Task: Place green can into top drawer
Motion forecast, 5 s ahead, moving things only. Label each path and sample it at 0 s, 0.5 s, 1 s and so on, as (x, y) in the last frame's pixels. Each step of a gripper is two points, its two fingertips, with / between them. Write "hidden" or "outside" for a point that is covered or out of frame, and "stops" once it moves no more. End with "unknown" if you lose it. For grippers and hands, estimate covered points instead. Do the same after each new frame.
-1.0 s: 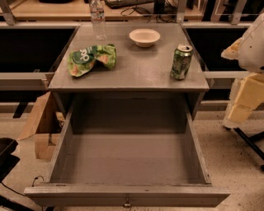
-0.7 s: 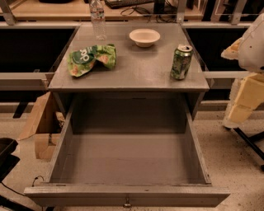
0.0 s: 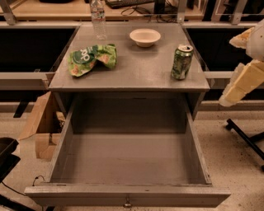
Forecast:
green soda can: (181, 62) (181, 62) (181, 62) (181, 62) (181, 62) (180, 60) (179, 58) (177, 57) (174, 59) (164, 96) (155, 115)
white robot gripper with yellow fingers: (223, 103)/(231, 42) (213, 92)/(232, 42) (196, 81)/(219, 45) (184, 73)/(202, 46) (173, 66)/(184, 47) (172, 62)/(182, 45) (171, 58)/(180, 44) (168, 57)/(177, 43) (163, 61)/(174, 42) (153, 98)/(164, 80) (145, 117)/(156, 100)

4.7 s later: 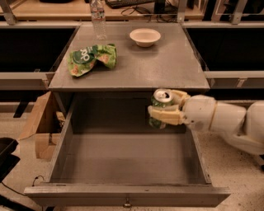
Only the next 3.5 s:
green soda can: (161, 109) (153, 118) (144, 128) (145, 132) (146, 136) (147, 138) stops
white robot gripper with yellow fingers: (149, 110)/(161, 92) (142, 120)/(153, 103) (135, 131)/(144, 115) (135, 137)/(148, 111) (135, 143)/(152, 108) (142, 145)/(160, 102) (163, 137)/(178, 92) (177, 132)/(190, 84)

